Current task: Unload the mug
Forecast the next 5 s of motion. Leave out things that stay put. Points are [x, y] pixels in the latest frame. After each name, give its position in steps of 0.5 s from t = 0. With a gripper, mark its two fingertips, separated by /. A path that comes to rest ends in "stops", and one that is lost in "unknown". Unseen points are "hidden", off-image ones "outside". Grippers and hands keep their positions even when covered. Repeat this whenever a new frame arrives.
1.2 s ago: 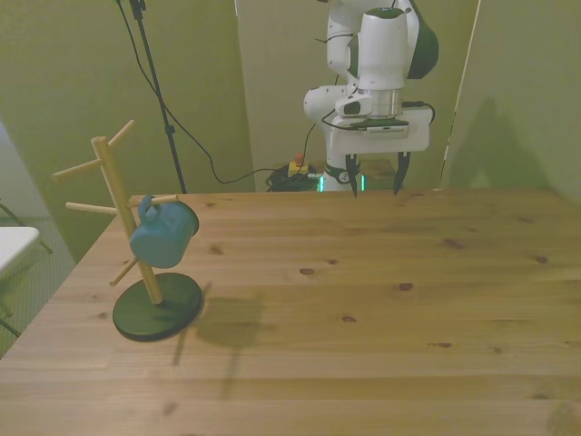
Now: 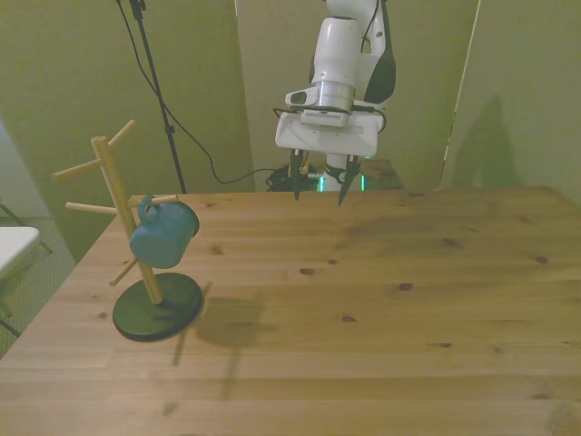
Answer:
blue enamel mug: [164, 233] [164, 232] [164, 232] [164, 232] [166, 232] [168, 232] [170, 233] [172, 233] [182, 228] [212, 210] [281, 225]
gripper: [302, 197]/[341, 202] [257, 212]/[297, 219] [215, 209]/[253, 220] [186, 214]/[223, 227] [184, 242]/[222, 257] [187, 244]/[219, 257] [196, 248]/[209, 253] [200, 248]/[200, 248] [208, 243]/[208, 243] [235, 222]/[235, 222] [297, 214]/[297, 214]

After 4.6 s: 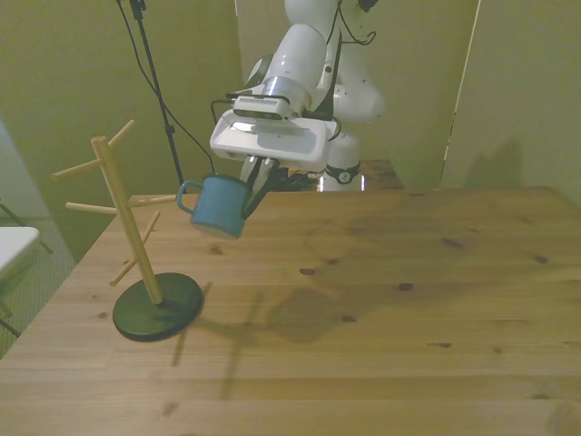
blue enamel mug: [219, 206] [297, 230] [345, 222] [354, 212] [349, 218] [348, 229] [347, 235] stops
gripper: [244, 216]/[244, 216] [319, 225]/[319, 225] [381, 234]/[381, 234] [374, 200]/[374, 200] [371, 215]/[371, 215] [369, 225]/[369, 225] [368, 234]/[368, 234] [368, 235]/[368, 235] [359, 234]/[375, 233] [352, 223]/[384, 222] [358, 196]/[397, 193]

